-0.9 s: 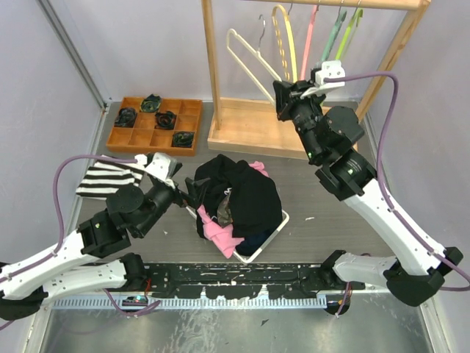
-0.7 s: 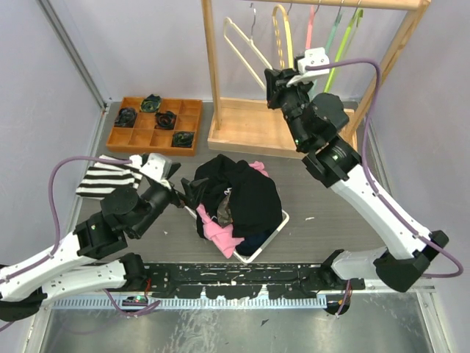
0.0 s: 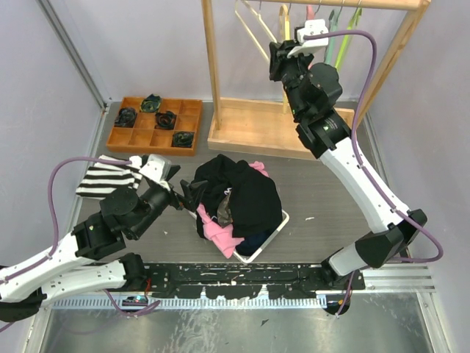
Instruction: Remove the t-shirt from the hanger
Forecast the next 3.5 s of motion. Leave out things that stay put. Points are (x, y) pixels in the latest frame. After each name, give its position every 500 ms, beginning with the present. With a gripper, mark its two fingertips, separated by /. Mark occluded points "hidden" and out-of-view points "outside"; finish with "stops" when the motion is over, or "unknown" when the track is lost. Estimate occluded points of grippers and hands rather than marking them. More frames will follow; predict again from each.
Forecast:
cream plastic hanger: (258, 30) (248, 35) (255, 32) (250, 39) (250, 40) (251, 41) (247, 41) (246, 41)
robot's left gripper: (182, 167)/(208, 181) (181, 167)/(208, 180) (182, 167)/(209, 180) (187, 167)/(215, 180) (193, 167)/(220, 180) (179, 169)/(207, 179) (141, 178)/(170, 179) (135, 186)/(163, 186)
robot's right gripper: (271, 43)/(273, 43) (262, 47)/(263, 47) (252, 73)/(282, 71) (283, 120)/(310, 117) (281, 153)/(308, 145) (285, 167)/(311, 159) (310, 162)/(337, 165) (314, 168)/(341, 173)

